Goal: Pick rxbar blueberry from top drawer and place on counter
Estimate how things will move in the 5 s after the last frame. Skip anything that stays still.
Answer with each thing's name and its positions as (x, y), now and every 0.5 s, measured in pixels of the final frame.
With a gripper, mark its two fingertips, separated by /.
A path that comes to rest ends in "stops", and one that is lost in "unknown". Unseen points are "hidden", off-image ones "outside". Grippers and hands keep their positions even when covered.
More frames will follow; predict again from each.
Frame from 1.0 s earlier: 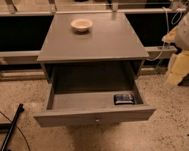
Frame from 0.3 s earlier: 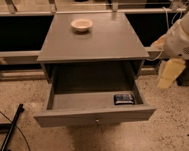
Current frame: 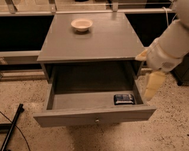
dark blue rxbar blueberry: (124, 99) (124, 99) (124, 99) (124, 99) (124, 99) (124, 99) (124, 99) (124, 99) (124, 98) (127, 89) (132, 76)
robot gripper with yellow fingers: (147, 100)/(136, 59) (134, 107)/(123, 71) (129, 105)/(118, 75) (128, 99)/(122, 77) (127, 99)/(123, 83) (125, 102)/(121, 87) (123, 105)/(119, 91) (120, 104)/(117, 93) (119, 102)/(116, 93) (122, 94)/(119, 84) (127, 82)/(123, 70)

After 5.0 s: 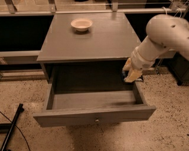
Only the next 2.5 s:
dark blue rxbar blueberry: (132, 76) (131, 48) (124, 40) (114, 41) (103, 43) (102, 50)
robot gripper with yellow fingers: (127, 82)/(123, 70) (126, 54)/(121, 42) (118, 45)/(115, 34) (108, 46)/(105, 36) (98, 47)/(96, 38) (99, 56)/(96, 37)

